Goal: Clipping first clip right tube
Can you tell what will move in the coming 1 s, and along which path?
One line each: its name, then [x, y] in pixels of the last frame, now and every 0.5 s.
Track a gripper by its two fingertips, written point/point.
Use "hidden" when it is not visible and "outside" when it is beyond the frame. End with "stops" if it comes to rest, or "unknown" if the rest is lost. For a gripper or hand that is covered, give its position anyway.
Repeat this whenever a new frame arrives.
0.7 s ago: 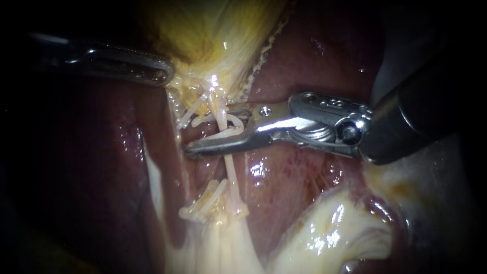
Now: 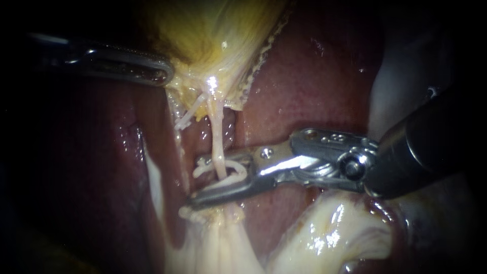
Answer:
white surgical clip: [221, 176] [223, 192] [224, 196]
right gripper: [187, 204]/[197, 161] [191, 218]/[199, 184] [193, 214]/[199, 196]

